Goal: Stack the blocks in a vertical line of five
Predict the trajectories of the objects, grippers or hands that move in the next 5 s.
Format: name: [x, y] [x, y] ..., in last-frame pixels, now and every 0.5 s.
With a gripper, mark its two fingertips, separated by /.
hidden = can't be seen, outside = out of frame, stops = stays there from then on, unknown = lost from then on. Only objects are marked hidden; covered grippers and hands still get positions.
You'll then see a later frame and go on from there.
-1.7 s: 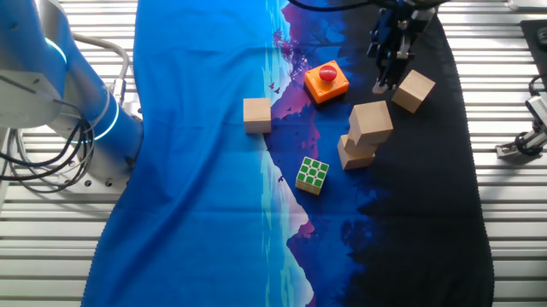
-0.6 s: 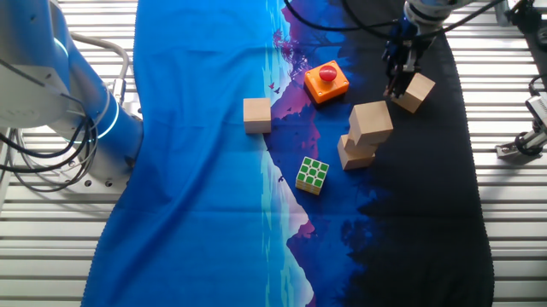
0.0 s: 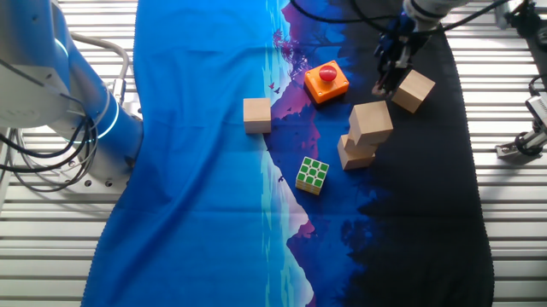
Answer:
robot gripper: [381, 94]/[376, 87] [379, 97]/[374, 90] [377, 97]/[372, 91] [376, 93]/[370, 85] [376, 85]/[368, 79] [377, 82]/[369, 77] [364, 84]/[357, 77] [341, 88]/[336, 78] [320, 93]/[316, 80] [305, 106]/[301, 90] [305, 112]/[301, 96]

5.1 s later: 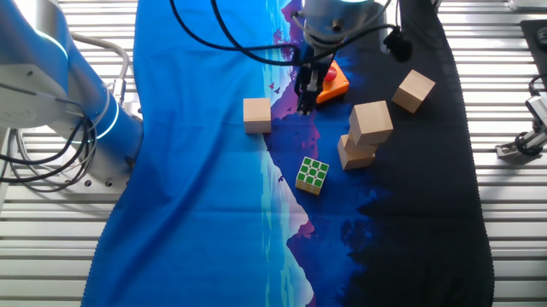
robot gripper: [305, 113]/[301, 97] [303, 116]/[298, 99] [305, 115]/[300, 98] [310, 107]/[306, 91] [334, 89]/[331, 76] [351, 85]/[348, 75] [370, 80]/[364, 72] [371, 77]/[366, 69] [348, 80]/[343, 70] [325, 84]/[321, 71] [291, 94]/[286, 82]

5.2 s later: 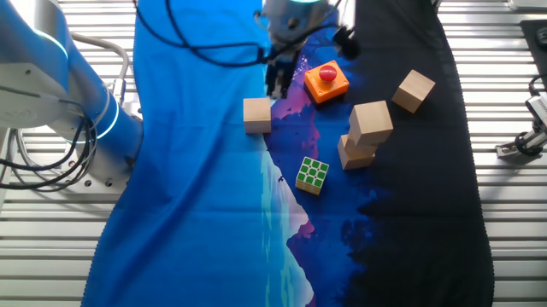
robot gripper: [276, 99]/[271, 87] [271, 100]/[266, 88] [268, 108]/[265, 91] [267, 116]/[264, 95] [267, 121]/[264, 98] [267, 126]/[265, 101] [268, 132]/[266, 105] [268, 132]/[266, 105] [268, 132]/[266, 106] [268, 130]/[266, 107] [267, 125]/[265, 101]

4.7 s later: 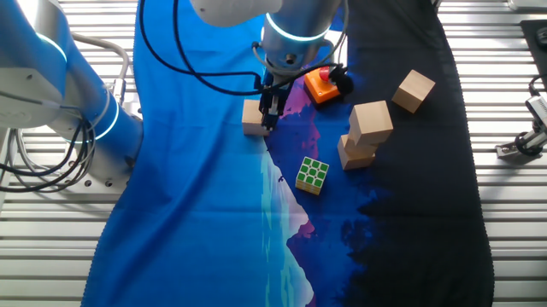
wooden block: [256, 118] [255, 111] [258, 103] [260, 96] [277, 90] [305, 86] [320, 74] [322, 83] [320, 85] [319, 85] [317, 82]
robot gripper: [268, 130]/[266, 107] [266, 121]/[264, 98] [270, 113]/[268, 90] [272, 106]/[270, 83] [291, 100]/[289, 77] [323, 95]/[320, 71] [341, 84]/[337, 58] [343, 96]/[339, 64] [341, 98]/[338, 66] [340, 97]/[337, 65] [338, 94]/[335, 62]

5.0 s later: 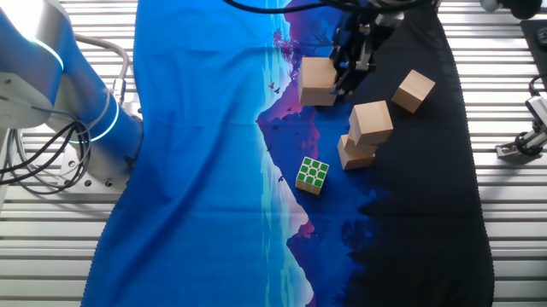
wooden block: [317, 82] [318, 81] [316, 81] [318, 80] [320, 80] [321, 79] [337, 77] [353, 76] [361, 83] [371, 91] [380, 98]
robot gripper: [338, 94]/[335, 62] [338, 93]/[336, 62] [335, 94]/[334, 61] [337, 93]/[336, 61] [339, 92]/[338, 60] [341, 90]/[339, 59] [357, 87]/[354, 56] [374, 85]/[372, 54] [383, 95]/[380, 62] [393, 104]/[390, 70] [402, 112]/[398, 77]

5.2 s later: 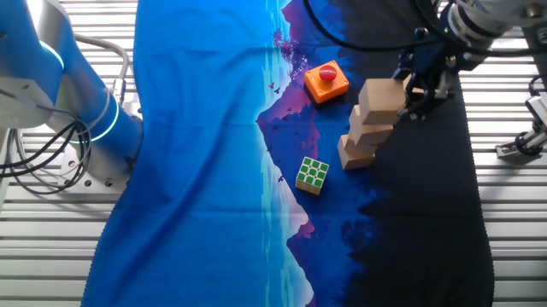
robot gripper: [403, 115]/[400, 79] [408, 117]/[404, 82] [408, 119]/[404, 82] [406, 130]/[399, 85] [412, 116]/[402, 70] [423, 80]/[414, 43] [423, 62]/[411, 40] [422, 43]/[409, 36] [427, 52]/[414, 48] [428, 65]/[416, 60] [427, 70]/[415, 66]

